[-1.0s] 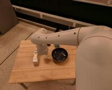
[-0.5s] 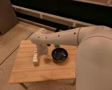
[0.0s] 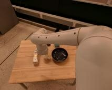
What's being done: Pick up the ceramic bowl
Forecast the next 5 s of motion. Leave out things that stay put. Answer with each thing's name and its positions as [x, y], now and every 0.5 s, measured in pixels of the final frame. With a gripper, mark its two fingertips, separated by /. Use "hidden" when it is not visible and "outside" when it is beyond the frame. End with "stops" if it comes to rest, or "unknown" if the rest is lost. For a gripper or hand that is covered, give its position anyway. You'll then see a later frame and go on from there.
robot's right gripper: [39, 59]/[50, 58] [39, 59]/[50, 58] [39, 59]/[50, 58] [40, 57]/[51, 56] [42, 57]/[52, 57] [43, 57]/[54, 57] [49, 55]/[60, 57] [57, 55]/[68, 59] [61, 55]/[71, 59] [67, 54]/[77, 58] [67, 54]/[76, 58]

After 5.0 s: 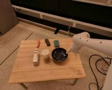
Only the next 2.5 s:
robot's right gripper: [67, 54]/[76, 58] [66, 55]/[75, 58] [63, 55]/[71, 58] [63, 58]/[69, 60] [65, 57]/[67, 58] [66, 51]/[68, 52]

